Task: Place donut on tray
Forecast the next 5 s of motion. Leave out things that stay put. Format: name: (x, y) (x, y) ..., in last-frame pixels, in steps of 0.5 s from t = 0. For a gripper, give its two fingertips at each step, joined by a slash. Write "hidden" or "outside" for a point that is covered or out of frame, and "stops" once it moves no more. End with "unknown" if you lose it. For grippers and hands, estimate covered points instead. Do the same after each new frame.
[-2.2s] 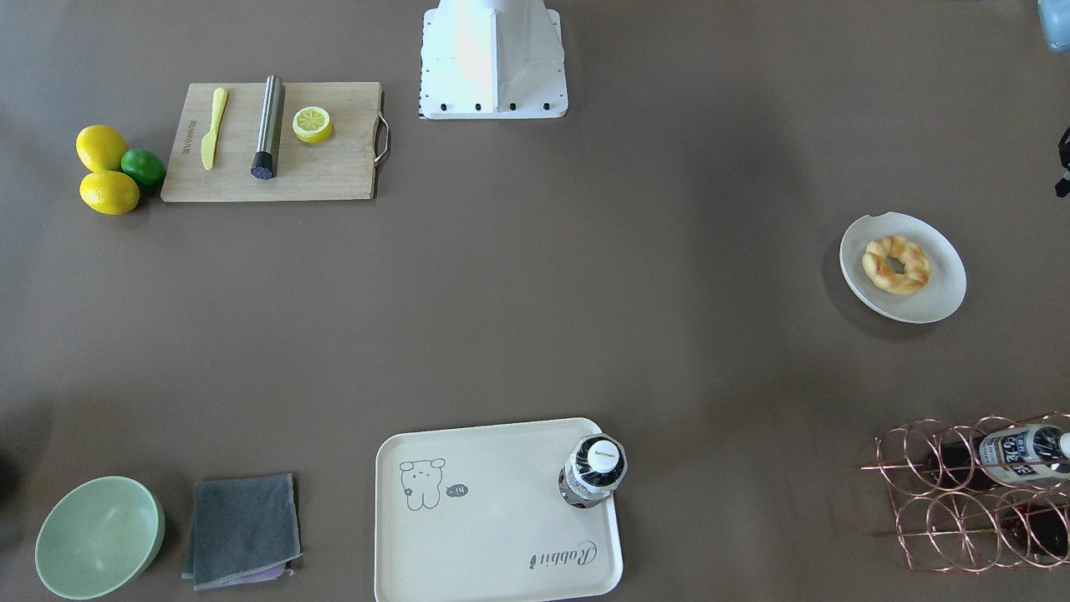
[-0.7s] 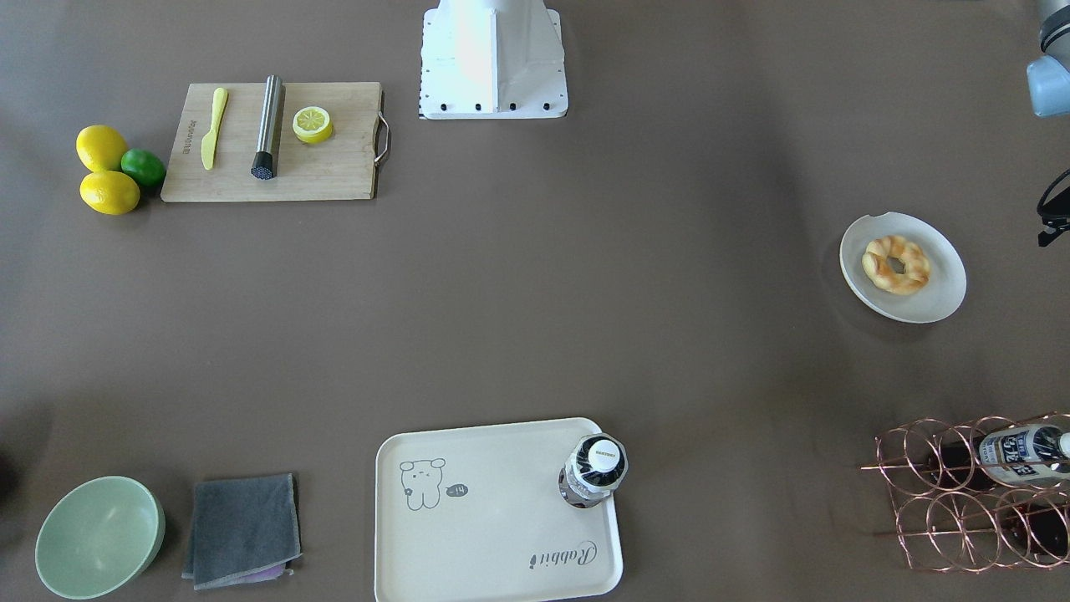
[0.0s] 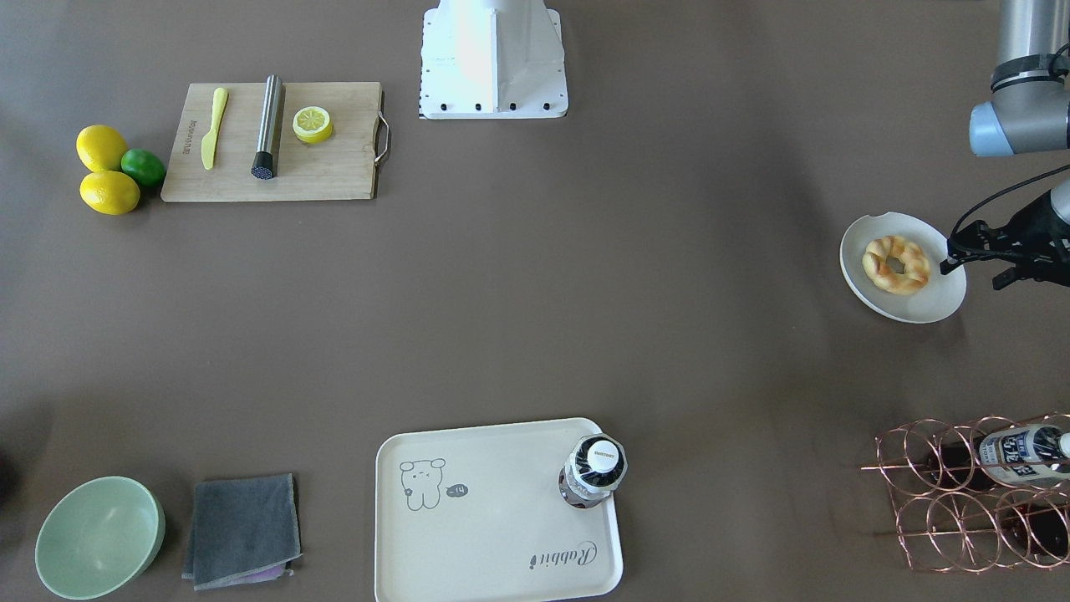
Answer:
white plate: (903, 268) (895, 267) (888, 266) (883, 266) (882, 266) (880, 264) (855, 253) (790, 228) (717, 203) (611, 184) (504, 165)
golden twisted donut: (896, 264) (889, 264) (882, 263) (878, 263) (877, 262) (873, 261) (849, 250) (787, 225) (717, 200) (614, 182) (511, 163)
robot's left gripper: (993, 286)/(945, 271) (959, 286)/(926, 275) (947, 281)/(917, 269) (957, 285)/(931, 276) (952, 285)/(931, 278) (942, 283)/(931, 279) (929, 274)/(928, 274) (876, 252)/(875, 252) (790, 207)/(789, 207) (654, 185)/(653, 184) (556, 157)/(555, 156)
robot's right gripper: outside outside outside outside outside outside outside outside outside (57, 168)/outside (138, 156)/(79, 173)

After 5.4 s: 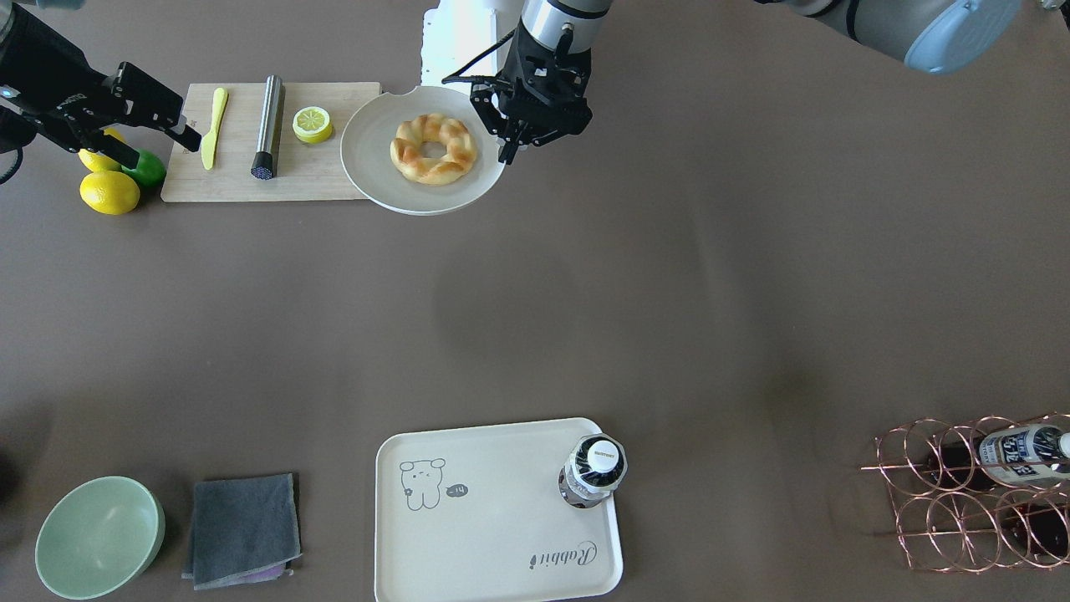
white plate: (423, 150) (387, 148) (366, 141) (357, 135) (355, 132) (355, 138) (356, 155) (357, 172) (370, 249) (397, 394) (430, 479)
golden twisted donut: (433, 149) (398, 146) (379, 140) (371, 133) (369, 129) (368, 137) (367, 159) (366, 182) (378, 265) (403, 415) (431, 502)
robot's left gripper: (506, 158)/(505, 158) (466, 157)/(465, 157) (451, 147)/(450, 147) (446, 144)/(445, 143) (444, 141)/(442, 140) (442, 139)/(441, 139) (470, 147)/(425, 134) (524, 140)/(456, 120) (582, 126)/(516, 108) (624, 138)/(558, 125) (650, 158)/(584, 150)
robot's right gripper: (199, 146)/(140, 163) (268, 142)/(212, 158) (292, 138)/(254, 150) (300, 136)/(263, 147) (289, 137)/(280, 140) (288, 135)/(284, 136) (286, 131)/(283, 132) (285, 143)/(282, 144) (301, 231)/(298, 231) (341, 354)/(338, 352) (388, 437)/(387, 434)

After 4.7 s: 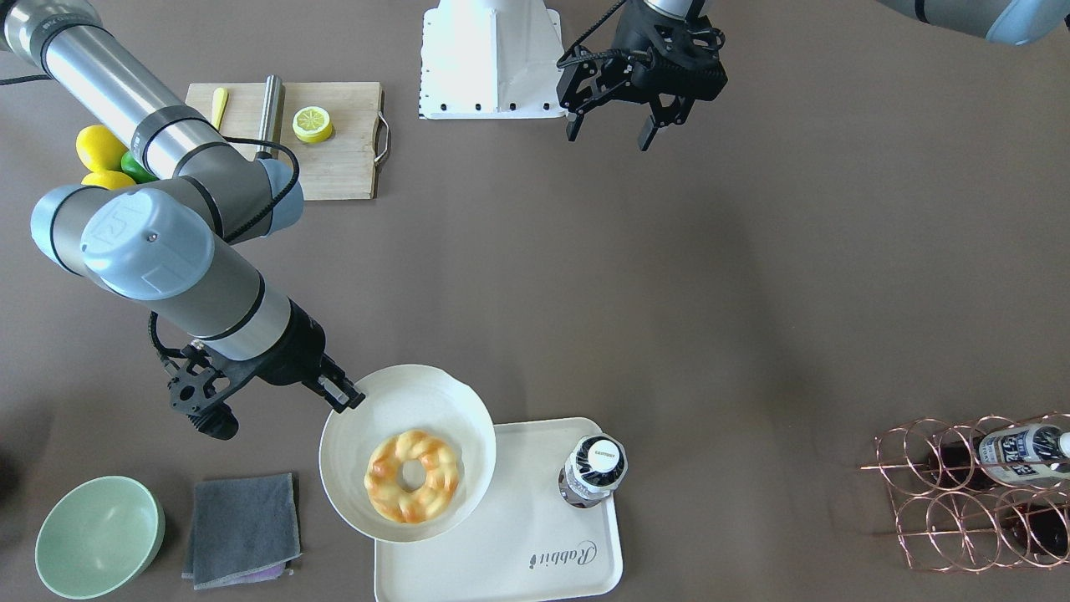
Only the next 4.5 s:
white plate: (408, 453) (445, 497) (454, 506) (461, 513) (468, 520) stops
golden twisted donut: (413, 477) (444, 520) (450, 528) (454, 533) stops
robot's left gripper: (639, 146)/(574, 137) (656, 166)/(590, 159) (662, 175)/(596, 170) (663, 176)/(598, 171) (719, 186)/(649, 182) (867, 216)/(791, 206) (1005, 236)/(928, 221) outside/(1003, 223) outside/(1037, 201) outside/(1054, 187)
robot's right gripper: (358, 401)/(356, 399) (408, 441)/(406, 438) (430, 453)/(428, 450) (450, 455)/(440, 434) (407, 421)/(360, 387) (198, 386)/(137, 372) outside outside outside outside

